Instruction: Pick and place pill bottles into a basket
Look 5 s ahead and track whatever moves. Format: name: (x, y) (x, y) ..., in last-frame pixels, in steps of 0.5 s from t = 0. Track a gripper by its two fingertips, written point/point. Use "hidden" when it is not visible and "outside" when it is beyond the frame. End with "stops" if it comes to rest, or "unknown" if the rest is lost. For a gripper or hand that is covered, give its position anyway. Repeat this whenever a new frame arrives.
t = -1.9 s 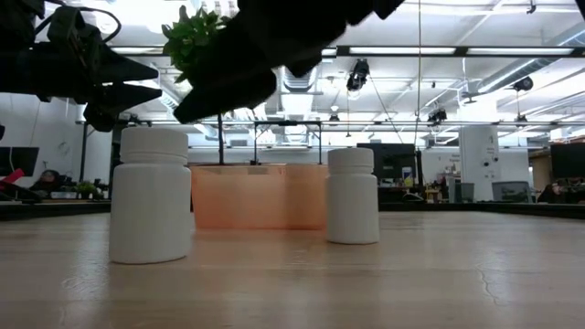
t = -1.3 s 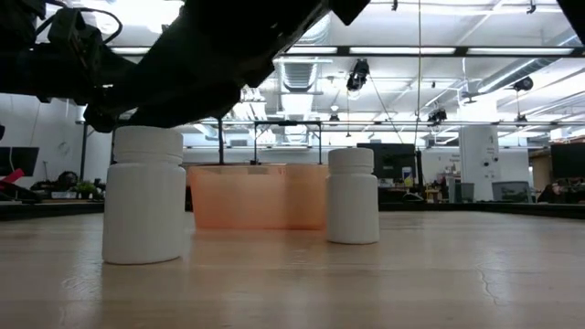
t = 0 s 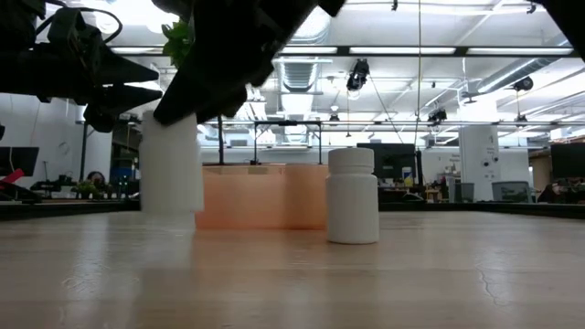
white pill bottle: (171, 163) (186, 100) (212, 117) (228, 146) (237, 164) (240, 178) (242, 191) stops
robot's right gripper: (165, 117)/(164, 129) (174, 65)/(178, 79) (204, 79)/(208, 89) (223, 108)/(228, 116) (230, 135)/(235, 141) (236, 151)/(240, 156) (236, 151)/(241, 157) (255, 126)/(258, 135) (336, 93)/(323, 110) (377, 102)/(349, 119) (382, 111)/(343, 132)

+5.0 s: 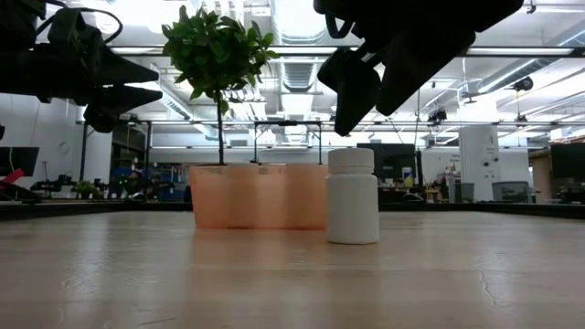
white pill bottle: (352, 196) (353, 196) (343, 176) (303, 123) (270, 116) (267, 168) (263, 189) (268, 194) stops
robot's right gripper: (382, 111)/(343, 132) (378, 153)/(336, 166) (361, 157)/(343, 162) (302, 77)/(293, 86) (270, 97)/(269, 104) (262, 144)/(262, 148) (256, 160)/(256, 162) (267, 176)/(267, 178) (261, 161)/(262, 165) (234, 111)/(240, 121) (210, 58)/(223, 81)

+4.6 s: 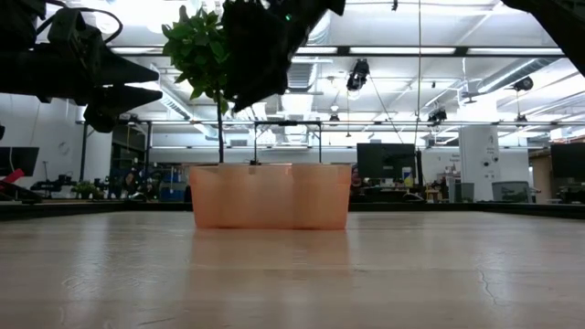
robot's right gripper: (228, 99)/(235, 111) (212, 38)/(224, 67) outside/(298, 25) outside/(389, 29) outside outside/(449, 5) (488, 17)/(459, 54) (483, 81)/(457, 109) (483, 91)/(457, 117) stops

